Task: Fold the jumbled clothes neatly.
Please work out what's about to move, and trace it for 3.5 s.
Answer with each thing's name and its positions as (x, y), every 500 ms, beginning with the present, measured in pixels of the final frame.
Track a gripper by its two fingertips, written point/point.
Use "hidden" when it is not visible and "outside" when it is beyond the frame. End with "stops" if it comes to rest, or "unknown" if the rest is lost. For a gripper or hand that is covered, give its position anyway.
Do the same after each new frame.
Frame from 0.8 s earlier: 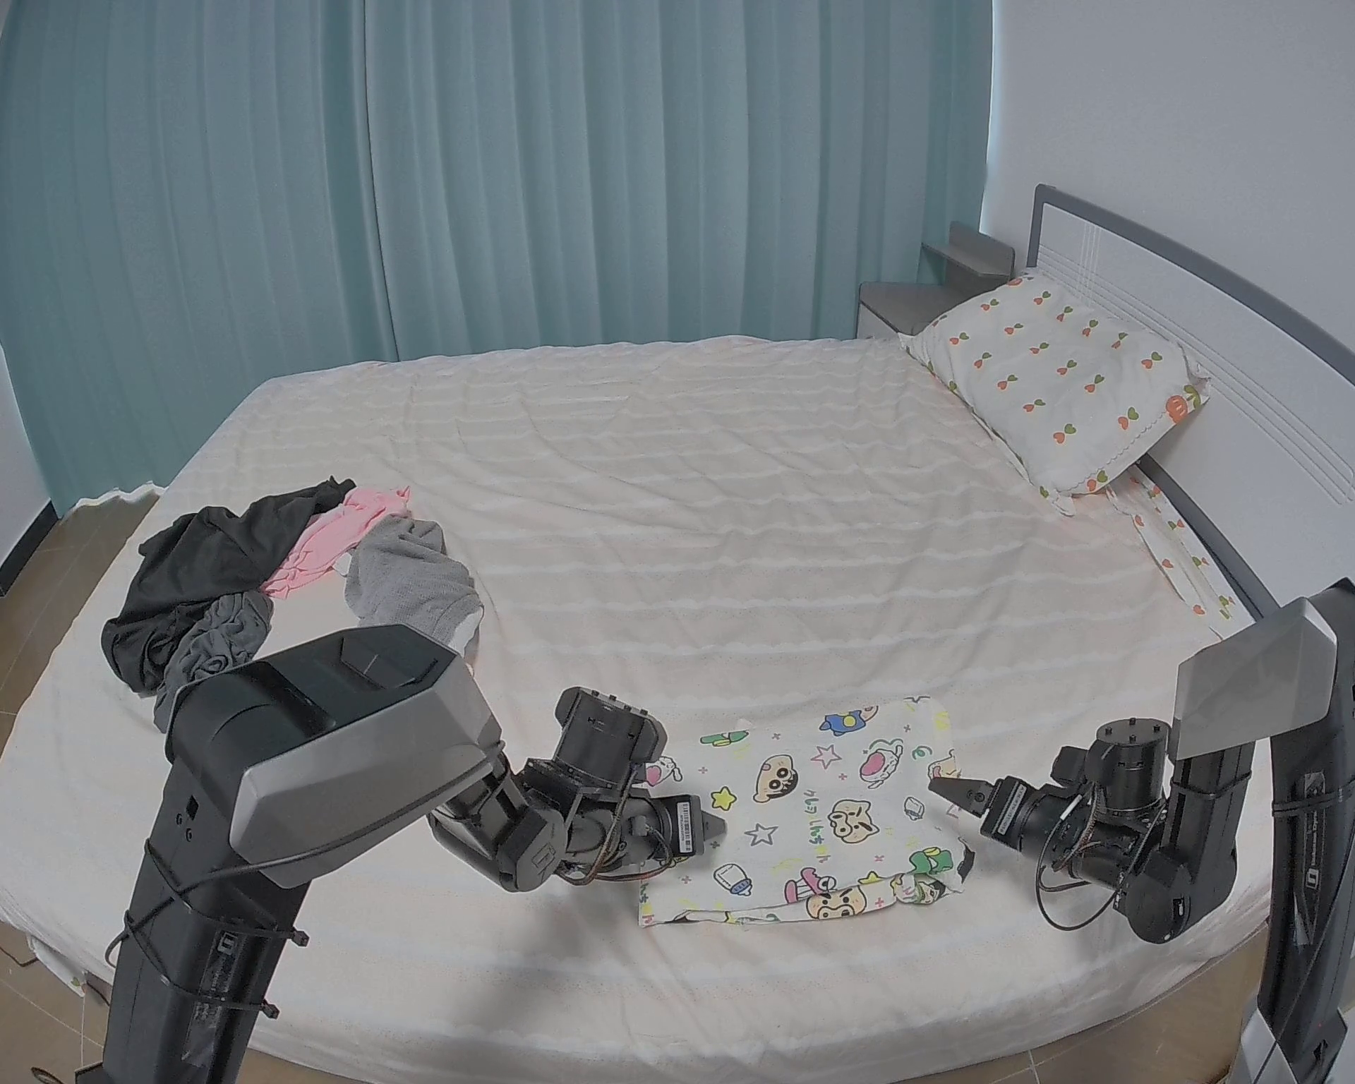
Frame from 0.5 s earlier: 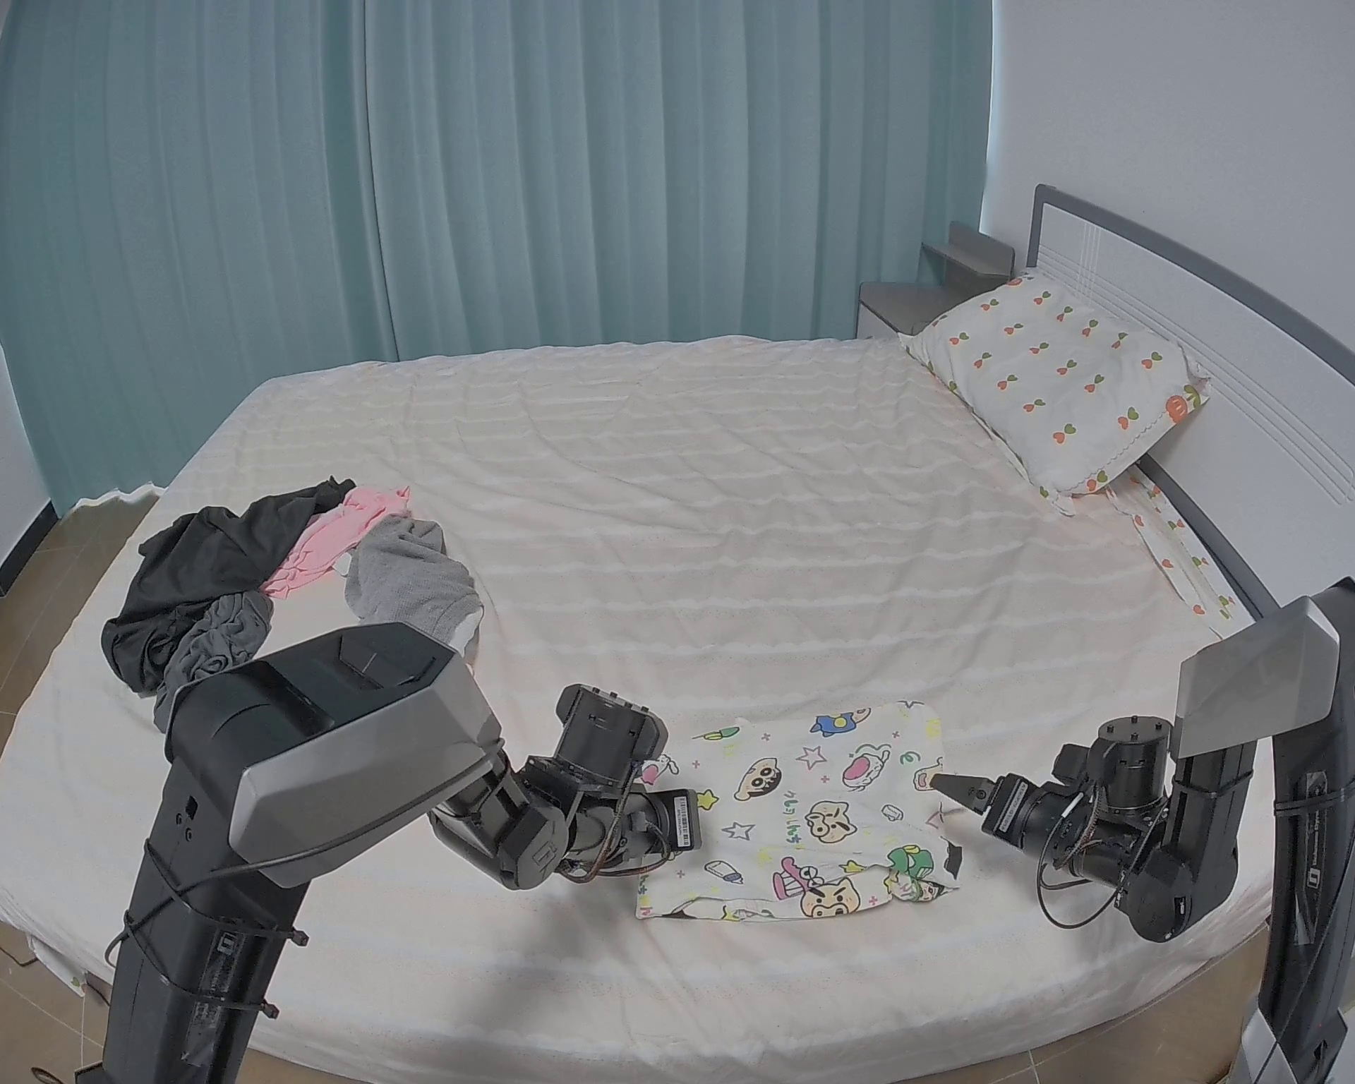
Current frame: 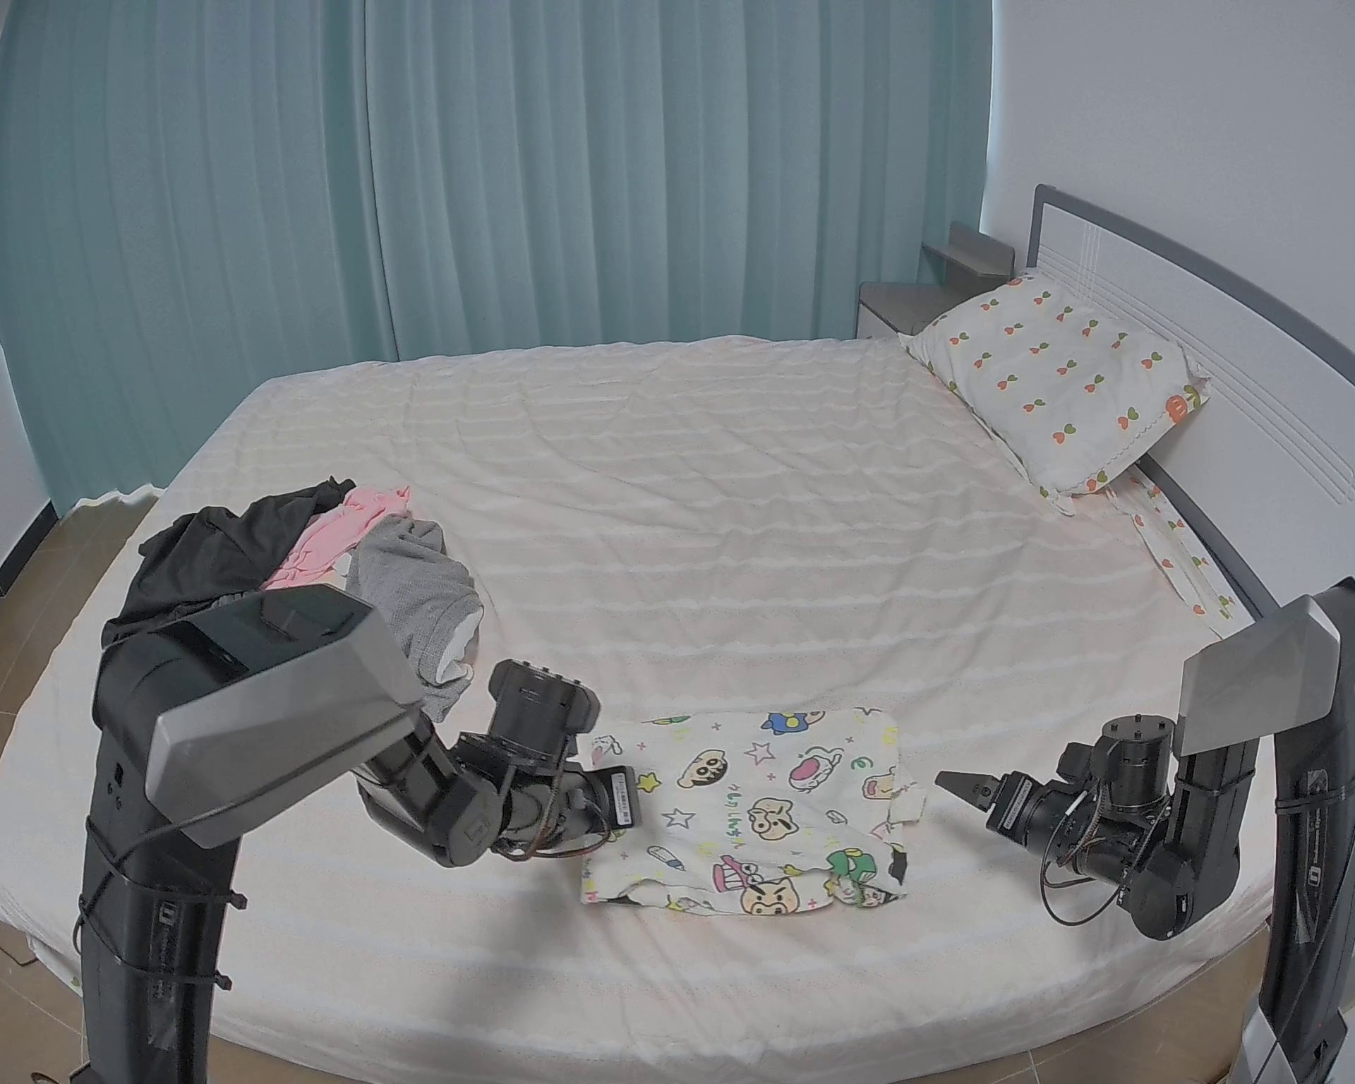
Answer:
white cartoon-print garment: (743, 811) (602, 779) (511, 761) (495, 760) stops
robot's left gripper: (600, 797)/(608, 795) (464, 754)/(470, 751) (375, 737)/(381, 734) (349, 752)/(405, 716) (316, 680)/(369, 616) (301, 620)/(356, 544) (227, 649)/(305, 584) outside/(21, 694)
robot's right gripper: (941, 777)/(996, 810) (939, 781)/(994, 813) (936, 784)/(991, 815) (942, 772)/(998, 804) (921, 753)/(985, 782) (1014, 700)/(1083, 713) (1193, 764)/(1256, 752) (1304, 862)/outside

